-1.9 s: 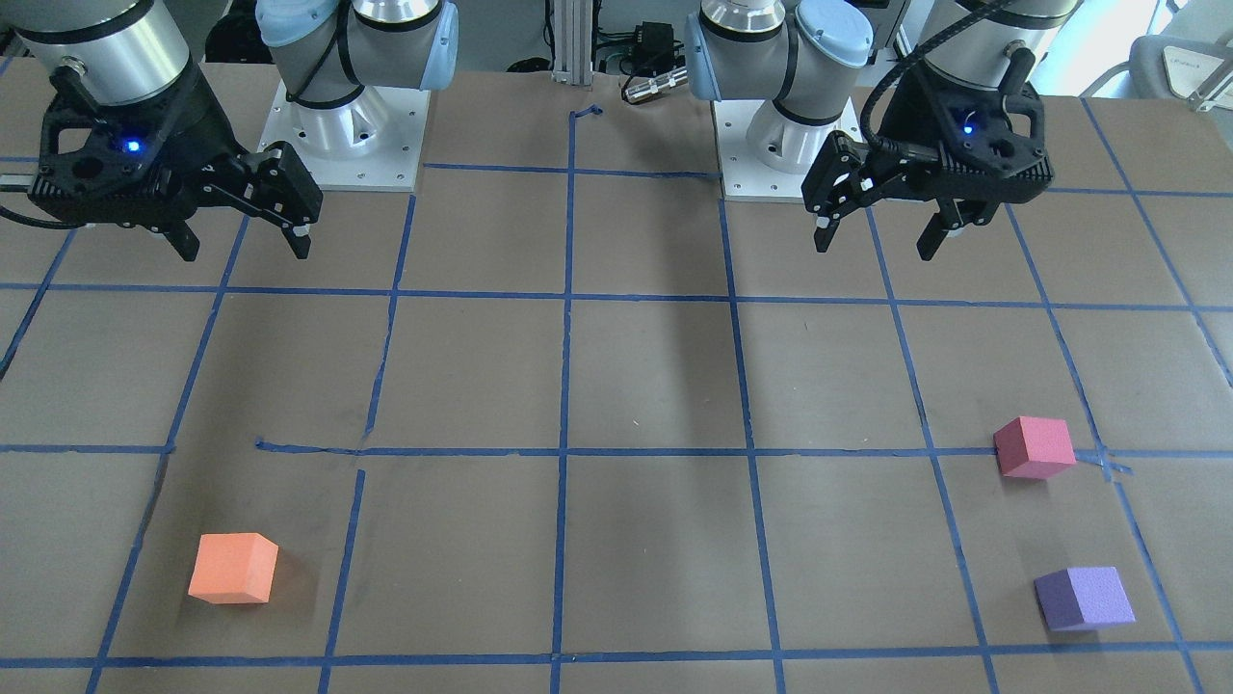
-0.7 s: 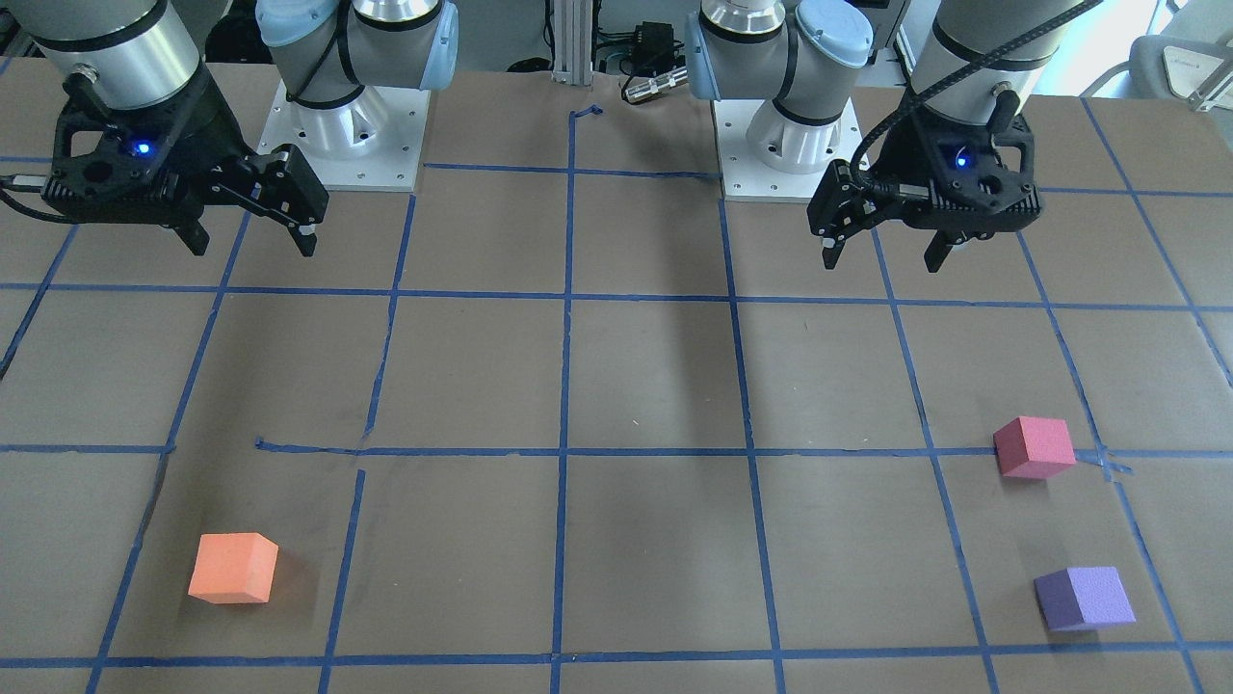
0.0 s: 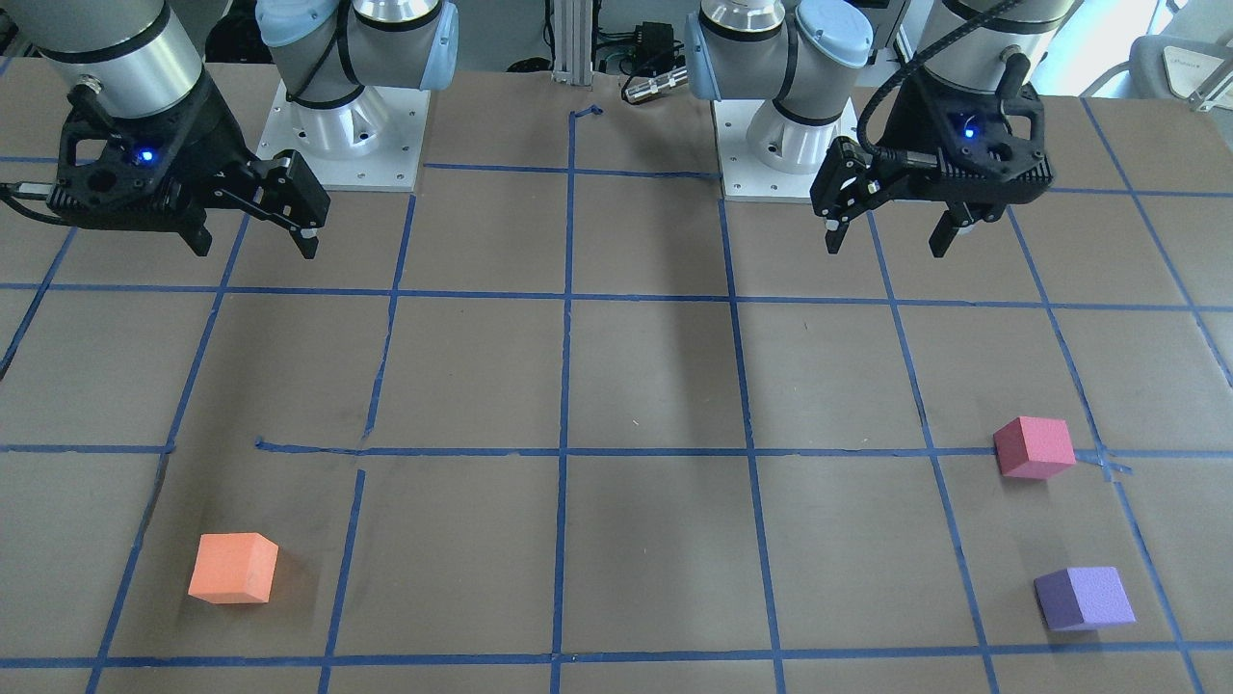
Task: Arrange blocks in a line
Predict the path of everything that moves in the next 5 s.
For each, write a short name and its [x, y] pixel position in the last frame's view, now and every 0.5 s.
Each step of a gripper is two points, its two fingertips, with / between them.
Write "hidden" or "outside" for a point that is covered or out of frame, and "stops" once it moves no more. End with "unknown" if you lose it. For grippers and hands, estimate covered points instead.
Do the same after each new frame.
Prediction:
orange block: [233, 567] [233, 567] [233, 567] [233, 567] [233, 567] [233, 567] [230, 570] [247, 572] [397, 568] [547, 563] [601, 546]
robot's left gripper: [929, 252]/[834, 249] [928, 249]/[834, 247] [927, 245]/[832, 242] [936, 229]/[840, 227] [934, 214]/[837, 211] [939, 204]/[841, 202] [939, 203]/[841, 201] [942, 197]/[843, 195] [949, 193]/[849, 192] stops
robot's right gripper: [304, 250]/[204, 249] [281, 270]/[180, 265] [273, 387]/[172, 391] [247, 483]/[150, 498] [259, 532]/[168, 549] [269, 569]/[183, 589] [269, 573]/[193, 591] [269, 578]/[214, 588] [429, 559]/[375, 561] [566, 550]/[516, 548] [628, 543]/[582, 541]

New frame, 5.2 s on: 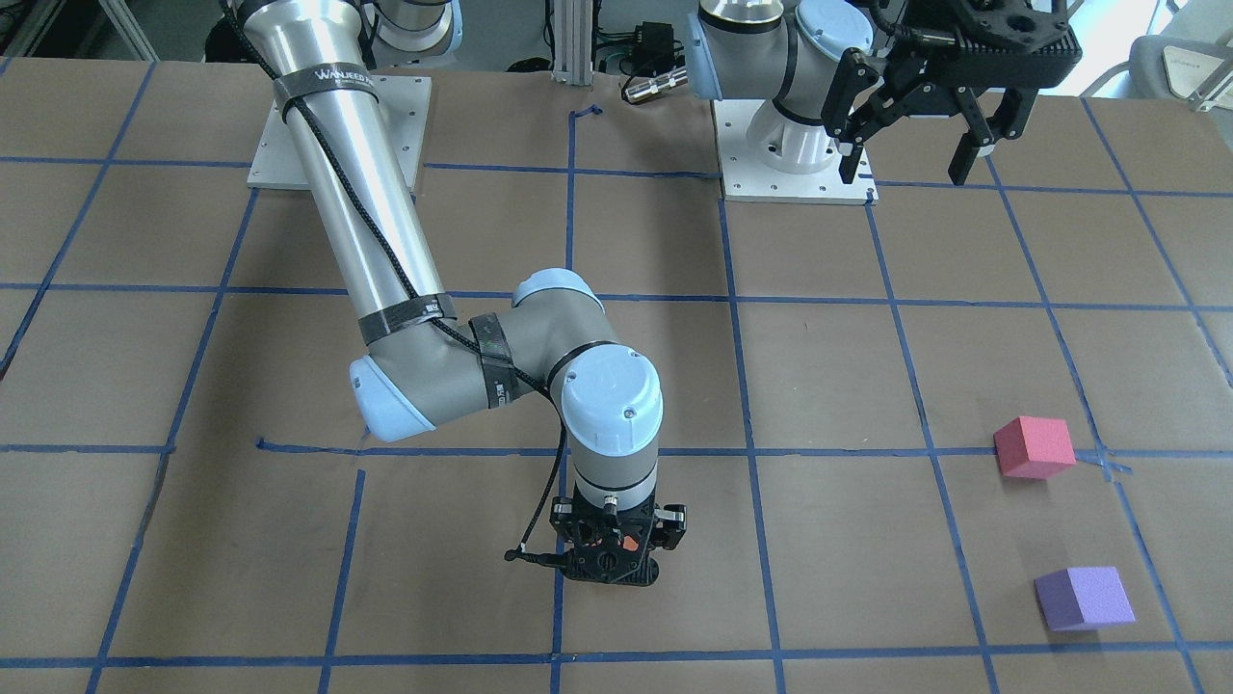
orange block: [622, 538] [622, 538] [622, 538] [622, 538] [622, 538] [622, 538] [622, 538] [630, 539] [719, 535] [870, 493] [1021, 450]
robot's left gripper: [949, 183]/[849, 182] [939, 204]/[842, 203] [927, 229]/[833, 228] [910, 317]/[815, 314] [794, 456]/[702, 448] [716, 547]/[632, 538] [668, 551]/[591, 547] [655, 552]/[591, 552] [726, 548]/[683, 555] [895, 504]/[853, 513] [1055, 457]/[1020, 463]
robot's right gripper: [637, 538]/[592, 536] [653, 533]/[580, 530] [621, 517]/[540, 512] [445, 423]/[343, 430] [280, 284]/[169, 289] [273, 247]/[165, 253] [270, 251]/[160, 257] [269, 254]/[158, 259] [306, 247]/[198, 250] [325, 237]/[218, 242] [325, 237]/[217, 242]

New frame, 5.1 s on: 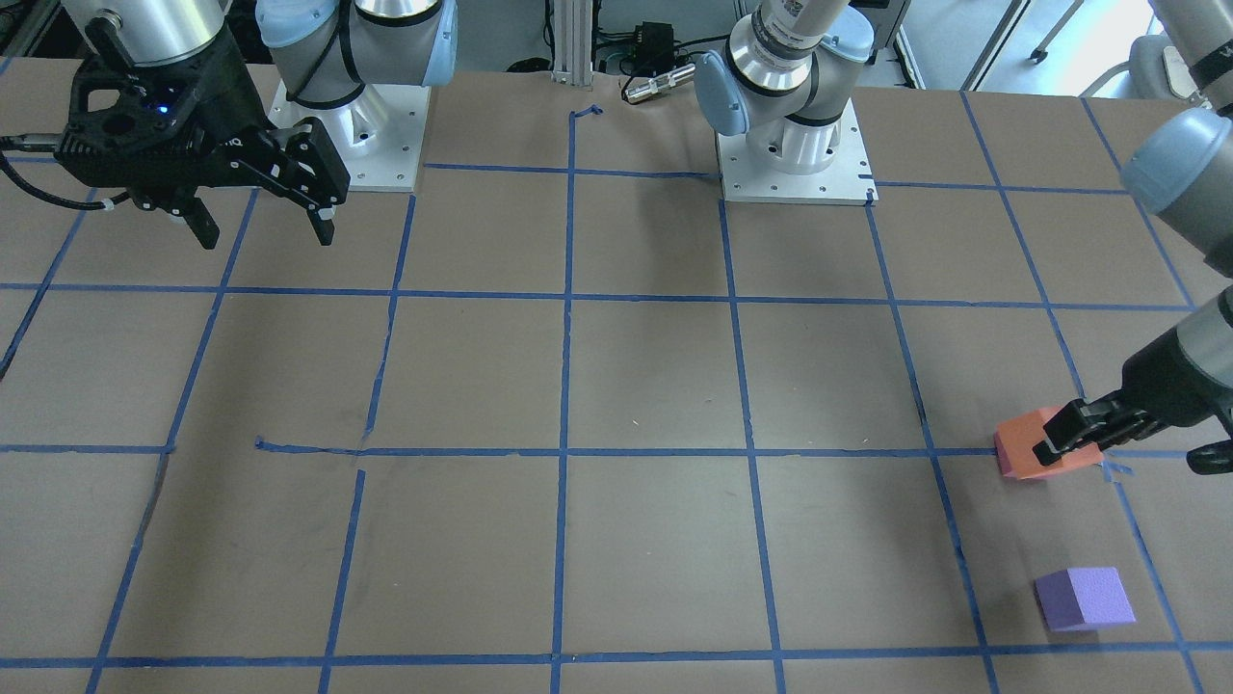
orange block: [1046, 443] [1059, 466] [1073, 489] [1074, 503] [1067, 509] [1065, 512] stops
robot's left gripper: [1071, 454]/[1036, 459] [1113, 485]/[1080, 489] [1114, 512]/[1079, 515] [1098, 520]/[1063, 520] [1088, 526]/[1053, 526] [1082, 529]/[1047, 530] [1081, 533]/[1046, 533] [1083, 530]/[1048, 530] [1121, 506]/[1051, 508] [1071, 414]/[991, 420] [879, 313]/[791, 324]

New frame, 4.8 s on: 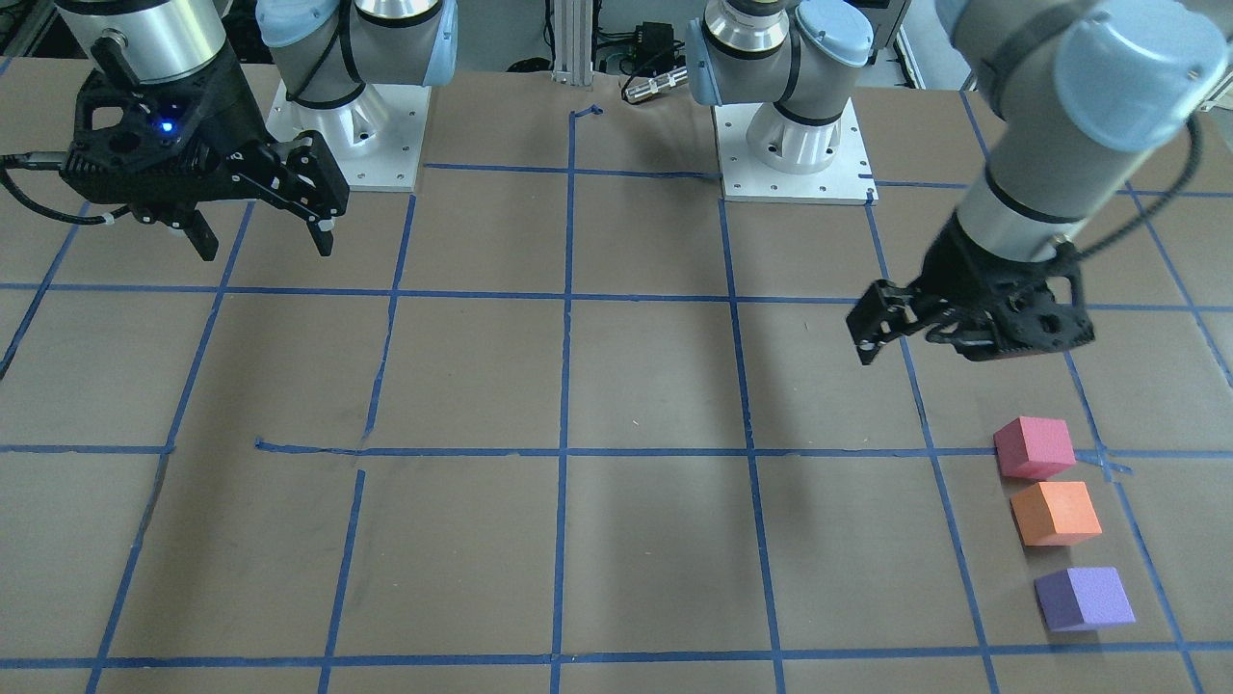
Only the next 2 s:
robot's left gripper: [954, 349]/[869, 360] [830, 270]/[738, 279] [847, 213]/[754, 217] [890, 208]/[800, 214] [899, 205]/[809, 213]

